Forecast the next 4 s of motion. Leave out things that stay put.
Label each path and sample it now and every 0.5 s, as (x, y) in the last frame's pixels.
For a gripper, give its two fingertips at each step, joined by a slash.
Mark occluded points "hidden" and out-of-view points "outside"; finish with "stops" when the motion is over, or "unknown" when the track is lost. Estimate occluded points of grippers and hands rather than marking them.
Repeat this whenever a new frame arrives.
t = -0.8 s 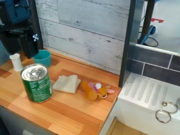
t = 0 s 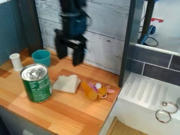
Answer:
orange plush toy: (96, 91) (96, 91) (96, 91) (86, 75) (76, 59) (66, 43) (10, 42) hidden (1, 88)
black robot gripper: (62, 58)/(77, 65) (85, 71)/(99, 82) (89, 79)/(100, 91) (79, 67)/(91, 78) (69, 54)/(82, 65) (60, 42)/(73, 52) (4, 42)/(17, 50) outside (0, 83)/(3, 87)

